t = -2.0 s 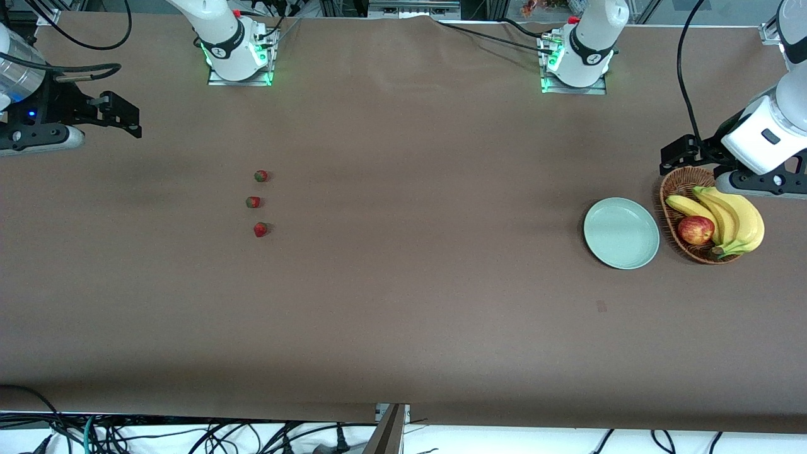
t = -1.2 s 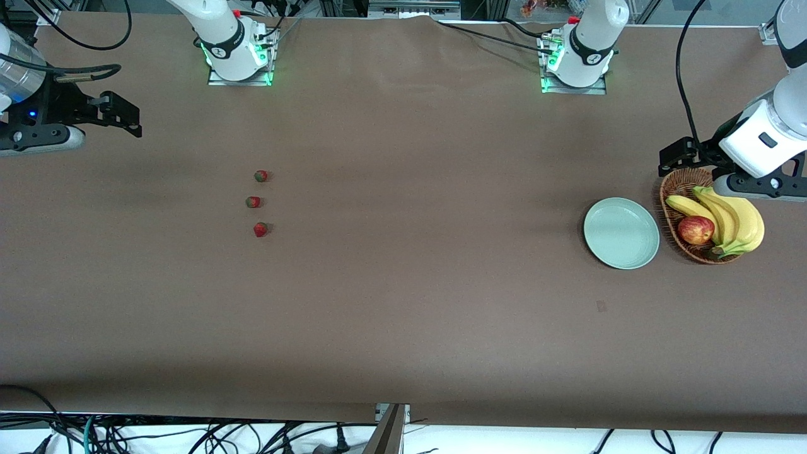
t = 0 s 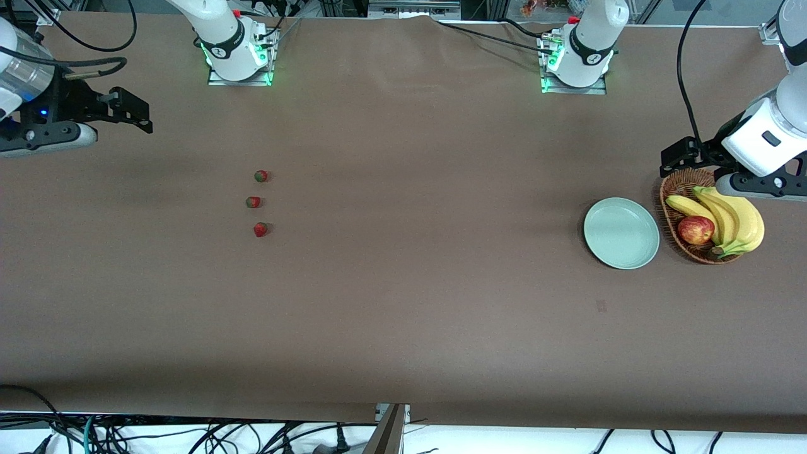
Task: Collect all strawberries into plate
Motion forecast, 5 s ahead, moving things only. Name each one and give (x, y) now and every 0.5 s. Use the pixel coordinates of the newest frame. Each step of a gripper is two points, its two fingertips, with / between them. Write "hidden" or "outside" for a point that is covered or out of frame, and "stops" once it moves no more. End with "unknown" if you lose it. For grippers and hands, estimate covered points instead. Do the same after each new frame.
red strawberry: (260, 230) (260, 230) (260, 230) (260, 230) (260, 230) (260, 230) (260, 230) (260, 230) hidden hidden (464, 204)
robot's left gripper: (662, 173)/(712, 176) (662, 173)/(711, 177) (661, 173)/(710, 177) (660, 174)/(709, 178) (660, 174)/(709, 178) (659, 174)/(709, 178) (658, 174)/(708, 178) (657, 175)/(706, 179) (657, 176)/(705, 179) (644, 187)/(690, 190) (629, 190)/(671, 193)
robot's right gripper: (99, 137)/(149, 130) (105, 142)/(155, 134) (107, 142)/(156, 135) (196, 212)/(236, 202) (234, 243)/(267, 236) (246, 236)/(273, 230) (251, 232)/(271, 228) (260, 231)/(271, 228) (305, 224)/(317, 225) (398, 208)/(409, 212) (466, 201)/(475, 206)

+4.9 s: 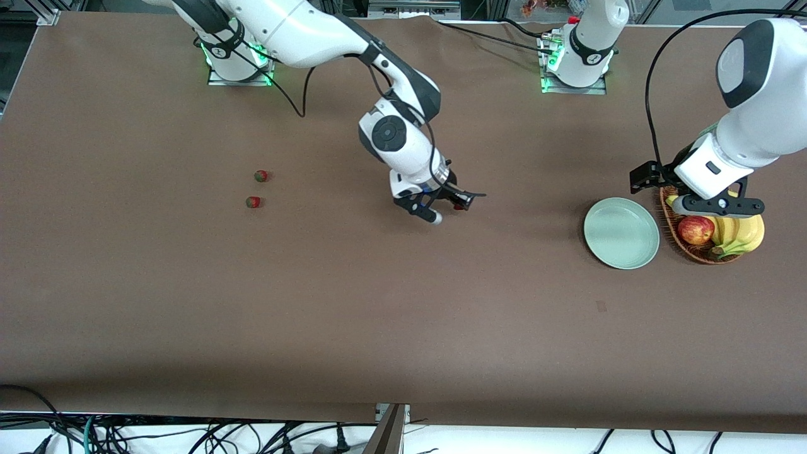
red strawberry: (459, 204) (473, 205) (462, 221) (451, 237) hidden hidden hidden hidden hidden hidden hidden
robot's left gripper: (633, 189)/(676, 192) (618, 192)/(659, 195) (617, 191)/(658, 195) (553, 199)/(591, 199) (482, 205)/(517, 199) (438, 213)/(471, 203) (435, 232)/(466, 223) (438, 238)/(460, 231) (444, 240)/(454, 236) (484, 258)/(495, 254) (559, 264)/(571, 261)
robot's right gripper: (456, 203)/(466, 208) (474, 199)/(484, 204) (460, 205)/(478, 215) (389, 213)/(422, 223) (276, 227)/(312, 228) (235, 208)/(267, 207) (237, 203)/(265, 202) (242, 205)/(259, 204) (251, 208)/(262, 208) (300, 212)/(311, 213) (404, 205)/(415, 208)

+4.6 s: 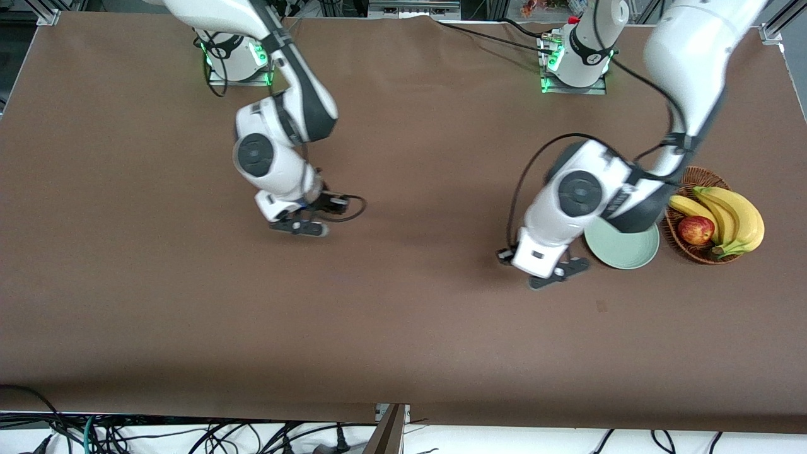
robot's left gripper: (511, 260)/(523, 256) (577, 263)/(589, 262) (647, 251)/(659, 252) (636, 238)/(647, 240) (628, 235)/(661, 241) (550, 227)/(585, 228) (474, 211)/(508, 207) (460, 212)/(491, 207) (465, 208)/(489, 203) (475, 212)/(485, 209) (538, 239)/(550, 237)
robot's right gripper: (330, 210)/(341, 212) (432, 204)/(442, 208) (468, 198)/(485, 206) (429, 205)/(459, 219) (318, 210)/(353, 215) (240, 192)/(273, 192) (241, 178)/(270, 179) (244, 180)/(268, 181) (256, 181)/(266, 181) (291, 181)/(301, 181) (379, 190)/(389, 192)

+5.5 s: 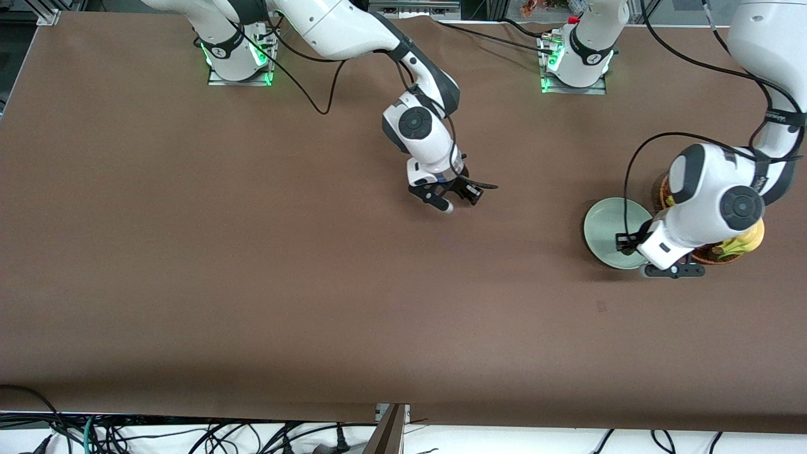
red strawberry: hidden (609, 246) hidden (595, 237) stops
robot's left gripper: (617, 247)/(629, 247) (612, 237)/(628, 239) (591, 237)/(625, 238) (508, 226)/(542, 221) (445, 211)/(478, 205) (446, 214)/(473, 208) (453, 218)/(467, 215) (461, 225)/(470, 223) (509, 247)/(519, 244) (592, 247)/(603, 246) (612, 235)/(623, 235)
robot's right gripper: (464, 197)/(473, 202) (458, 203)/(481, 217) (365, 216)/(399, 232) (253, 206)/(293, 215) (153, 162)/(196, 163) (142, 158)/(186, 158) stops

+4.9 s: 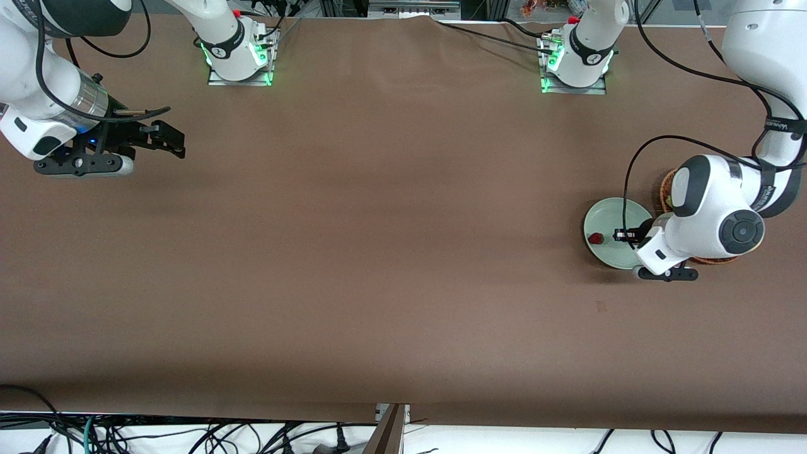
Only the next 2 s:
robot's left gripper: (617, 236)/(628, 237) (602, 231)/(620, 232) (629, 233)/(670, 236) (637, 198)/(684, 202) (650, 175)/(700, 178)

